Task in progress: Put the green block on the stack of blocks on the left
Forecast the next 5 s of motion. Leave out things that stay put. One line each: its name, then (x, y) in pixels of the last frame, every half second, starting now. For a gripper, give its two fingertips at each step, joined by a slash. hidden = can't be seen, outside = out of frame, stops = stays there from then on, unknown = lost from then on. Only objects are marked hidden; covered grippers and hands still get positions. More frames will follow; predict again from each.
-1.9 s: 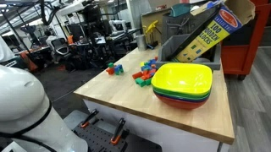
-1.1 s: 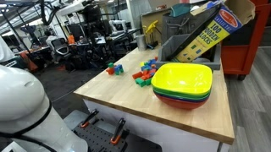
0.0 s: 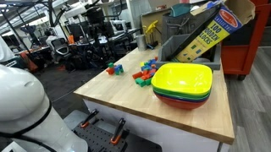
gripper: (111, 46)/(100, 46) (121, 49)/(112, 49) (127, 58)/(120, 55) (127, 63)/(121, 60) (130, 67)/(124, 63) (132, 72)/(126, 68) (135, 76)/(130, 72) (135, 82)/(133, 76) (134, 83)/(137, 77) (131, 83)/(139, 78) (130, 84)/(140, 80)

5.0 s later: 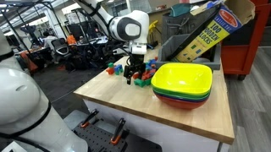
green arch block: (139, 83) (139, 83) (139, 83) (138, 84) (137, 85) (136, 83) (133, 71) (123, 66) (117, 66) (118, 69) (119, 76)
flat red block: (146, 77) (146, 77) (147, 76) (144, 78) (143, 78) (142, 79) (140, 81) stops
gripper: (130, 84)/(140, 80) (131, 85)/(140, 80) (132, 86)/(141, 79) (133, 88)/(139, 82) (133, 88)/(137, 85) (135, 87)/(138, 83) (132, 74)/(133, 70) (121, 66)/(120, 63) (118, 67)/(115, 65) (119, 70)/(116, 69) (120, 78)/(117, 77)

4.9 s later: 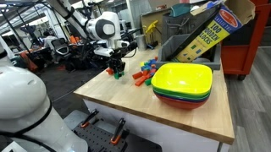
green arch block: (119, 75) (119, 78) (119, 79) (119, 79) (119, 79) (119, 79) (118, 79) (119, 77) (121, 70) (121, 62) (120, 57)
gripper: (120, 76)/(117, 75) (121, 80)/(117, 79) (123, 77)/(115, 74) (124, 75)/(114, 72) (123, 76)/(113, 74) (122, 80)/(112, 77) (120, 81)/(114, 79) (120, 79)/(116, 78) (122, 72)/(118, 71) (121, 63)/(117, 63) (120, 59)/(117, 58)

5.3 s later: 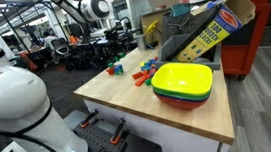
green arch block: (119, 57) (119, 57) (118, 58) (117, 60) (116, 61) (115, 63) stops
gripper: (119, 58)/(116, 58) (119, 59)/(116, 59) (119, 60)/(116, 60) (118, 61)/(115, 61) (117, 62)/(114, 62) (116, 64)/(113, 64) stops

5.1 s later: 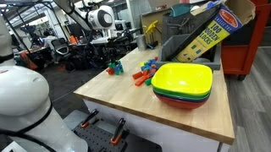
gripper: (116, 65)/(113, 65) (117, 65)/(113, 65) (117, 64)/(114, 64) (117, 65)/(114, 65) (118, 65)/(114, 65) (120, 63)/(112, 62) (121, 62)/(113, 61) (121, 63)/(113, 63) (122, 64)/(114, 63) stops

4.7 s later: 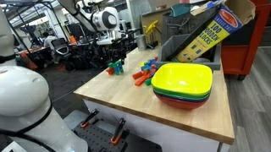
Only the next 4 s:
gripper: (123, 65)/(114, 64) (123, 65)/(114, 64) (121, 63)/(113, 62) (122, 57)/(114, 55) (125, 51)/(116, 50) (125, 50)/(116, 49) (124, 49)/(115, 48) (124, 46)/(115, 45) (124, 41)/(114, 42)

